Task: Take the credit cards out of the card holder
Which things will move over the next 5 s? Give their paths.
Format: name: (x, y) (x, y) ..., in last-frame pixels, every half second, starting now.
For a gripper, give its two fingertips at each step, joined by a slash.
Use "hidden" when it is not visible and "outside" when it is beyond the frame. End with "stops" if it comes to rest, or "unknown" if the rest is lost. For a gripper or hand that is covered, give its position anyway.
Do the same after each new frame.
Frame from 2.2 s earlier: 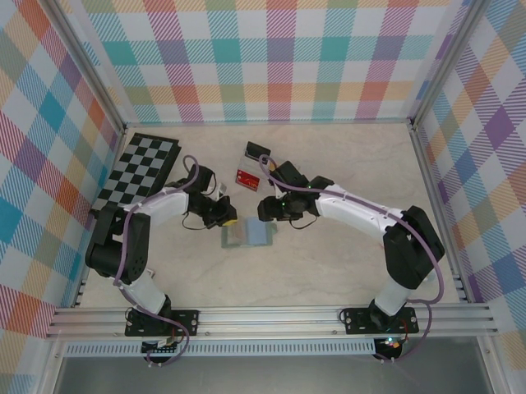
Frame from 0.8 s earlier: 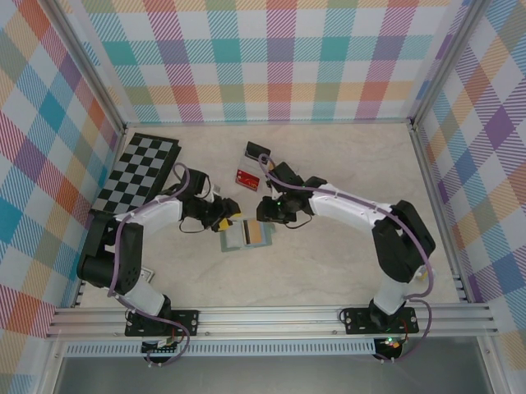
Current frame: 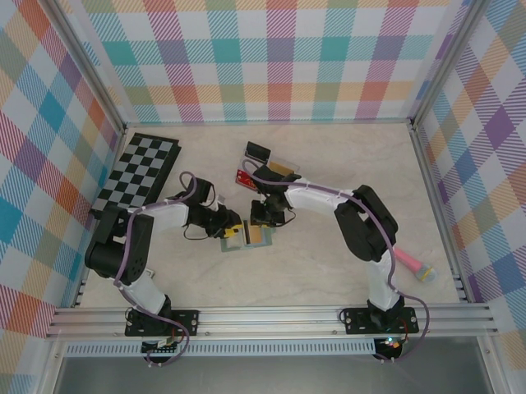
gold credit card with black stripe: (252, 232) (252, 231) (251, 232) (247, 232) (240, 226) (240, 203) (247, 184) (250, 177) (254, 173) (262, 162) (271, 157)
robot's left gripper: (238, 231)/(242, 227) (242, 232)/(245, 229) (244, 231)/(246, 229) (242, 230)/(242, 230) (232, 226)/(232, 226) (234, 199)/(234, 199) (244, 175)/(244, 175) (242, 178)/(242, 178) (240, 182)/(241, 180) (213, 204)/(232, 189) (200, 209)/(224, 195)
robot's right gripper: (255, 225)/(259, 225) (256, 228)/(261, 229) (256, 228)/(261, 229) (258, 228)/(263, 229) (253, 225)/(263, 226) (254, 200)/(265, 207) (256, 181)/(261, 191) (258, 181)/(260, 187) (260, 185)/(260, 185) (270, 172)/(270, 172) (280, 160)/(280, 160)

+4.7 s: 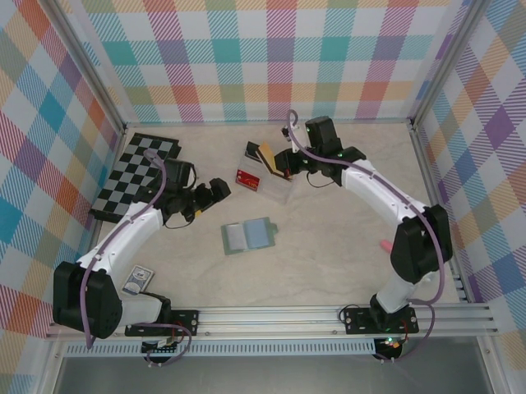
gold credit card with black stripe: (266, 157) (274, 159) (280, 165) (281, 170) stops
robot's left gripper: (204, 208)/(226, 193) (201, 210)/(224, 196) (205, 212)/(228, 198) (206, 214)/(229, 200) (206, 214)/(229, 200) (212, 225)/(227, 214) (222, 234)/(231, 227) (236, 226)/(236, 226) (226, 224)/(234, 220) (233, 224)/(236, 222) (233, 233)/(234, 233)
robot's right gripper: (275, 162)/(275, 162) (283, 160)/(283, 160) (289, 165)/(289, 165) (288, 167)/(289, 165) (286, 167)/(289, 163) (289, 165)/(297, 163) (268, 205)/(280, 205) (256, 225)/(267, 226) (258, 236)/(269, 236) (261, 233)/(272, 233) (264, 231)/(276, 231)

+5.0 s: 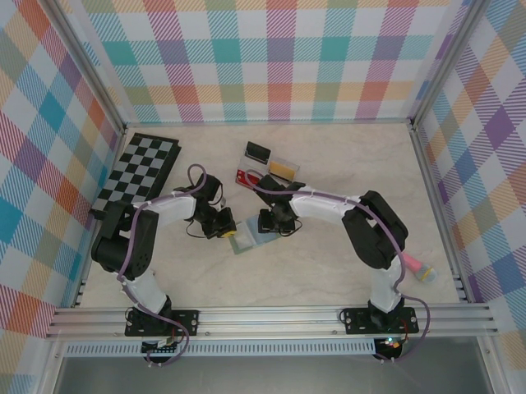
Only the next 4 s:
robot's left gripper: (233, 233)/(234, 233) (234, 233)/(234, 233) (233, 232)/(237, 231) (206, 193)/(229, 187) (161, 192)/(191, 183) (152, 204)/(181, 195) (162, 201)/(191, 197) (167, 195)/(195, 193) (167, 195)/(194, 193)
robot's right gripper: (264, 230)/(276, 231) (261, 234)/(265, 234) (257, 231)/(266, 231) (268, 188)/(296, 186) (342, 174)/(375, 178) (356, 190)/(387, 193) (346, 189)/(375, 188) (343, 192)/(370, 190) (346, 190)/(373, 189)

